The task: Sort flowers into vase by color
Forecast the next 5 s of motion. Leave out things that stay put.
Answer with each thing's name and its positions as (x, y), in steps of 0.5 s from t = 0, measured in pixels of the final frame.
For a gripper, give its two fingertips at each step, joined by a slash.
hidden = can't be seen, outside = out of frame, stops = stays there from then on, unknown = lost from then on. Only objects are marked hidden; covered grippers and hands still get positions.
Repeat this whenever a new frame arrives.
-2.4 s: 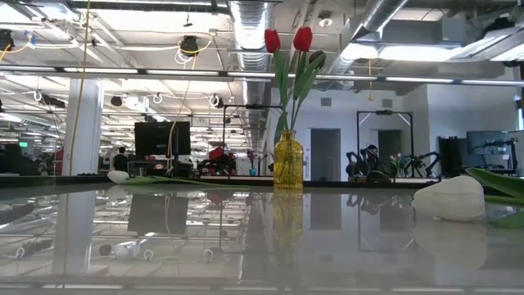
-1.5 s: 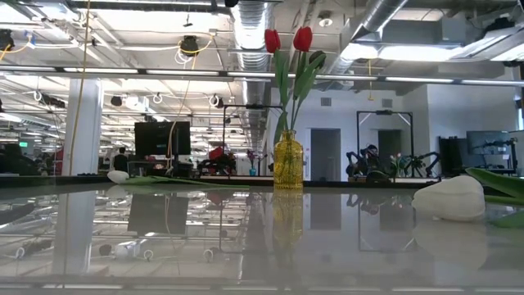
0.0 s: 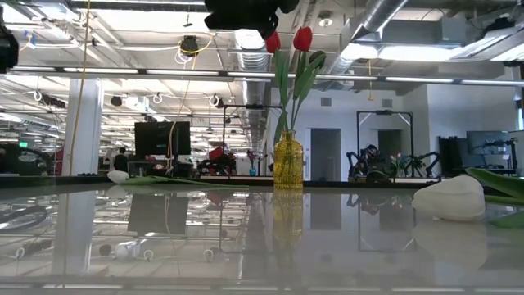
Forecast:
robot's right gripper: (209, 6)/(209, 25) (213, 0)/(212, 21) outside/(214, 19) outside/(214, 20) outside/(214, 19) outside/(211, 15) outside/(207, 10) outside/(207, 11) outside/(212, 19) (230, 21)/(225, 38) (239, 31)/(234, 48)

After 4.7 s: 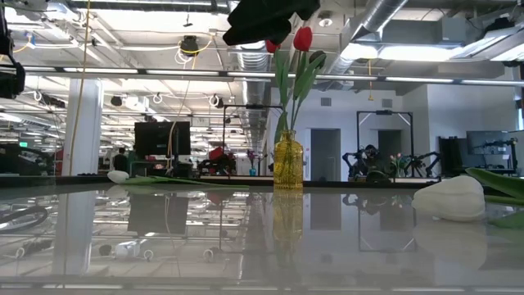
robot's left gripper: outside outside outside outside outside outside (181, 28)/(180, 21) (177, 45)/(175, 36) (170, 58)/(168, 49) (169, 55)/(164, 45) (168, 56)/(163, 46)
robot's right gripper: (232, 24)/(228, 41) (243, 37)/(238, 53) (269, 62)/(263, 77) (300, 90)/(296, 101) (469, 112)/(447, 116) outside (520, 153)/(491, 144) (508, 115)/(483, 117) outside outside outside

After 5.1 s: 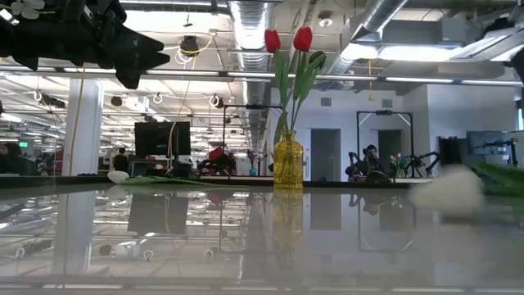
white tulip with green leaves: (472, 190) (366, 123) (261, 56) (206, 26) (161, 31) (151, 37) (154, 41) (149, 37) hidden hidden hidden
robot's left gripper: (168, 56)/(163, 46) (168, 56)/(163, 46) (167, 57)/(163, 46) (157, 14)/outside (167, 8)/outside (167, 13)/outside (164, 9)/(163, 7) outside outside outside outside
robot's right gripper: outside (348, 42)/(348, 43) outside outside outside outside outside outside outside/(169, 7) outside outside

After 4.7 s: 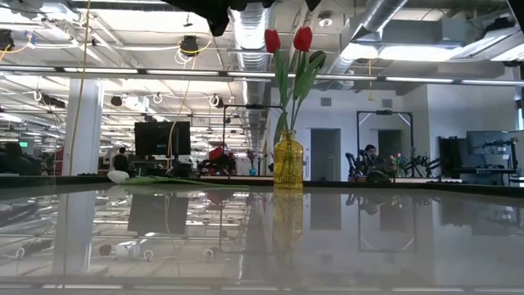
white blossom sprig: (27, 5) (27, 5) (27, 5) (27, 5) (27, 5) (27, 4) (26, 4) (23, 3) (11, 2) hidden hidden

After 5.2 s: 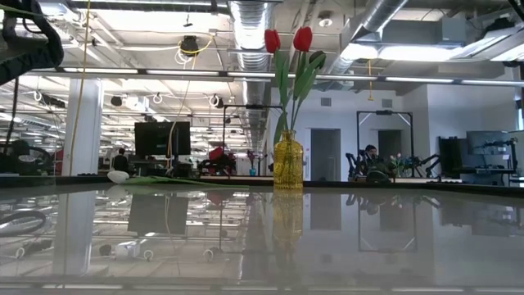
white tulip with green leaves: (160, 180) (160, 180) (160, 180) (160, 180) (160, 180) (160, 180) (144, 148) (129, 115) (117, 94) (111, 90) (117, 113)
robot's left gripper: outside outside outside (199, 97)/(200, 97) (193, 154)/(192, 157) (176, 177)/(174, 182) (164, 186)/(163, 187) (163, 142)/(163, 142) (155, 64)/(155, 64) (151, 79)/(151, 79) (146, 112)/(146, 112)
robot's right gripper: outside outside (232, 28)/(230, 32) (288, 57)/(284, 61) (326, 84)/(321, 88) (331, 90)/(325, 94) (334, 88)/(328, 92) (311, 42)/(306, 47) (259, 15)/(257, 18) outside (241, 68)/(243, 67)

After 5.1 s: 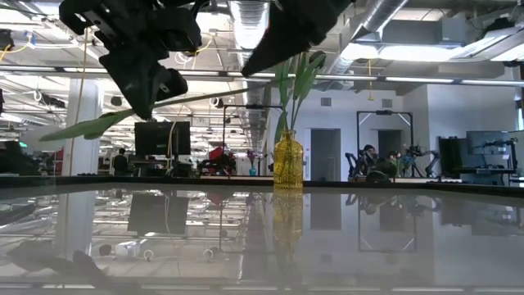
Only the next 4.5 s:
white tulip with green leaves: (118, 117) (118, 118) (116, 122) (105, 140) (175, 56) (219, 38) (214, 26) (200, 9) stops
robot's left gripper: (145, 114)/(145, 114) (145, 115)/(145, 115) (146, 115)/(145, 114) (152, 83)/(133, 70) (186, 22)/(175, 12) (187, 8)/outside outside outside outside outside
robot's right gripper: (243, 75)/(247, 74) (253, 97)/(255, 95) (261, 101)/(261, 100) (275, 134)/(275, 134) (304, 72)/(304, 72) (318, 77)/(318, 77) (261, 27)/(262, 28) (211, 24)/(211, 25) (205, 25)/(206, 26) (203, 17)/(209, 28)

